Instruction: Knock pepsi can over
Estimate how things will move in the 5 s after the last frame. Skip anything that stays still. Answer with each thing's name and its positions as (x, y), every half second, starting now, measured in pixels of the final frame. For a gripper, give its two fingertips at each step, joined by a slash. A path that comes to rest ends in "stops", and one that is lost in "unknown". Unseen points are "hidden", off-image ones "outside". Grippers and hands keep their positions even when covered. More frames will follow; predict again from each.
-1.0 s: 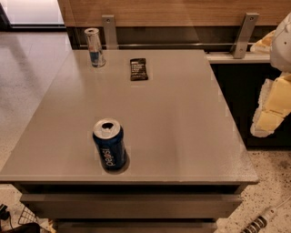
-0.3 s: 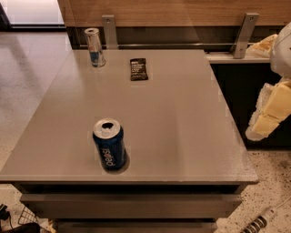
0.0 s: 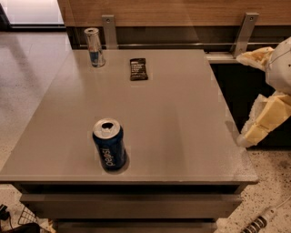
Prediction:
white two-finger robot gripper: (240, 142)/(237, 58) (206, 152)/(201, 77) (182, 156)/(176, 86) (168, 161)/(164, 91) (153, 166)/(152, 97) (139, 167)/(139, 103) (125, 168)/(125, 110) (114, 165)/(116, 116) (110, 153)/(114, 123) (109, 155)/(113, 125) (108, 155)/(112, 125)

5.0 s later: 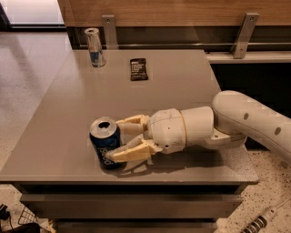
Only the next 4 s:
blue Pepsi can: (107, 143) (114, 131) (124, 115) (129, 123) (133, 132) (135, 138) (133, 141) (133, 140) (133, 137)
white two-finger robot gripper: (108, 155)/(112, 125) (114, 143)/(117, 114) (122, 126)/(125, 97) (126, 134)/(129, 107) (130, 143)/(133, 116) (132, 150)/(135, 123) (130, 156)/(134, 125) (130, 155)/(134, 123) (130, 152)/(135, 119)

